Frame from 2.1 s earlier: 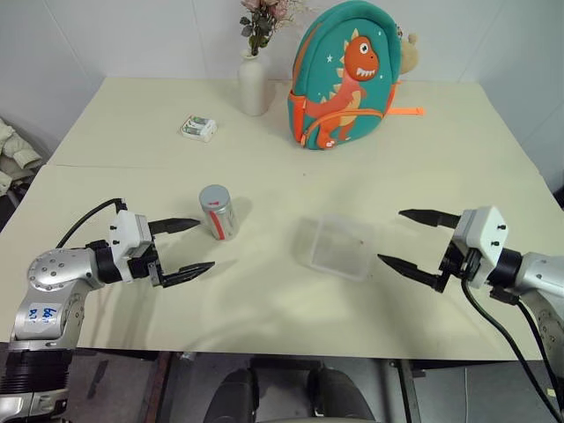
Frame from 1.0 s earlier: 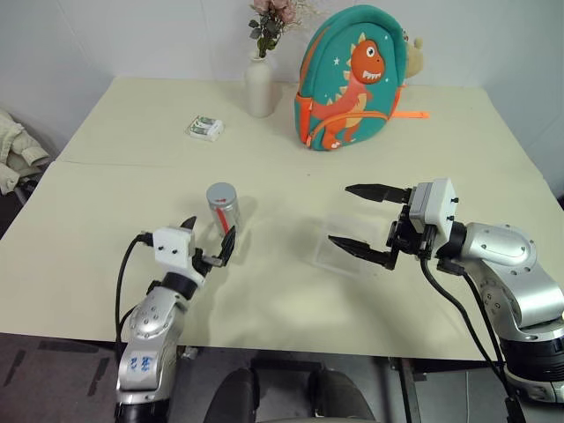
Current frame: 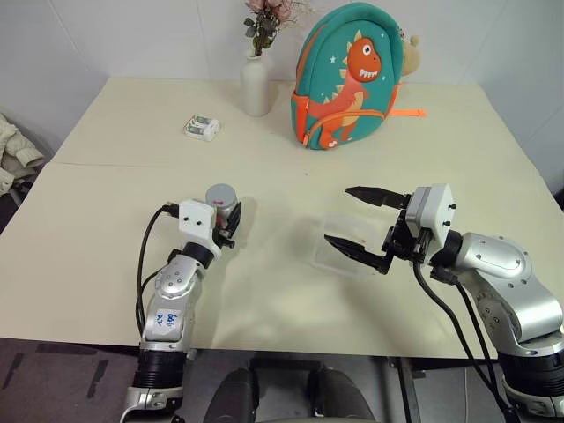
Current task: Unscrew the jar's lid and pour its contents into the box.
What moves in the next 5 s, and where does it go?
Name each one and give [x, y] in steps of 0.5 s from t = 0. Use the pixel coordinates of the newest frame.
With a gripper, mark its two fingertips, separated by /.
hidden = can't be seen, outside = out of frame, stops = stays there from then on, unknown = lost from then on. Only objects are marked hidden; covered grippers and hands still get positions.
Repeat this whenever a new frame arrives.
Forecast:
silver jar with red stripe: [224, 213] [244, 214] [269, 218] [286, 221] [291, 227] [295, 236] [290, 231] [285, 225] [287, 221] stops
gray jar lid: [221, 197] [243, 195] [269, 196] [286, 197] [290, 203] [294, 212] [290, 206] [286, 200] [289, 196] stops
left gripper: [209, 198]/[241, 202] [241, 197]/[265, 208] [275, 201]/[290, 218] [297, 203]/[307, 225] [301, 208]/[311, 233] [306, 217]/[316, 244] [302, 212]/[311, 238] [299, 206]/[307, 232] [300, 203]/[309, 228] stops
right gripper: [345, 190]/[323, 235] [326, 184]/[303, 226] [303, 178]/[278, 216] [290, 174]/[265, 209] [286, 183]/[270, 216] [281, 195]/[276, 228] [283, 177]/[273, 215] [284, 160]/[271, 202] [278, 164]/[265, 208] [305, 159]/[290, 199] [323, 153]/[306, 192]

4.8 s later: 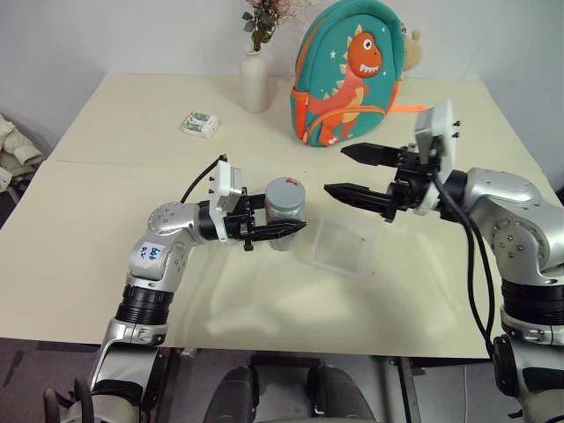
right gripper: [340, 150]/[323, 187] [296, 159]/[281, 199] [283, 164]/[268, 206] [299, 164]/[286, 206] [302, 166]/[290, 208] [282, 169]/[270, 210] [289, 167]/[279, 208] [299, 173]/[289, 213] [300, 180]/[295, 220] [277, 176]/[269, 217] [270, 179]/[263, 210]

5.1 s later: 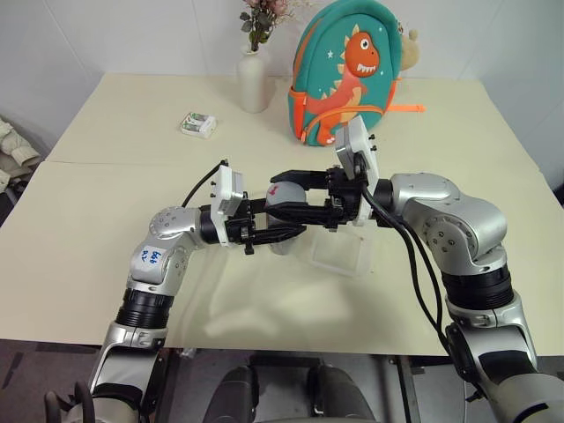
silver jar with red stripe: [285, 222] [284, 219] [272, 210] [270, 201] [264, 193] [258, 174] [298, 176] [327, 183] [344, 182] [335, 150] [256, 148]
gray jar lid: [286, 196] [283, 163] [397, 167] [448, 226] [446, 228] [447, 229] [450, 230] [450, 229] stops
left gripper: [298, 204]/[307, 228] [297, 201]/[306, 226] [285, 192]/[294, 216] [283, 183]/[293, 204] [277, 175]/[287, 196] [270, 159]/[282, 178] [308, 161]/[311, 179] [344, 174]/[336, 183] [363, 182]/[362, 191] [355, 143]/[345, 159] [251, 137]/[275, 145]
right gripper: [270, 180]/[264, 209] [263, 145]/[259, 174] [397, 150]/[374, 167] [457, 213]/[432, 218] [470, 168]/[429, 182] [443, 207]/[418, 251] [426, 206]/[397, 240] [430, 207]/[397, 232] [432, 206]/[397, 228] [430, 204]/[395, 226] [412, 195]/[379, 222]

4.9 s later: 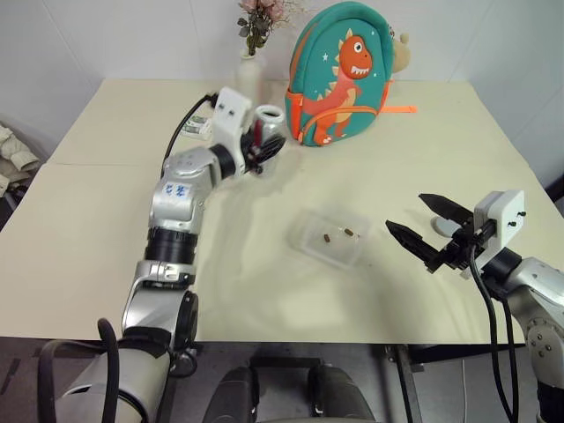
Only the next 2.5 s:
silver jar with red stripe: [265, 139] [218, 183] [194, 186] [180, 188] stops
left gripper: [263, 129]/[285, 138] [207, 168]/[234, 174] [183, 173]/[213, 177] [164, 180]/[199, 186] [156, 187]/[189, 208] [171, 189]/[196, 224]
right gripper: [419, 195]/[385, 221] [383, 194]/[357, 227] [371, 194]/[349, 231] [365, 195]/[345, 234] [377, 202]/[357, 241] [394, 202]/[372, 242]

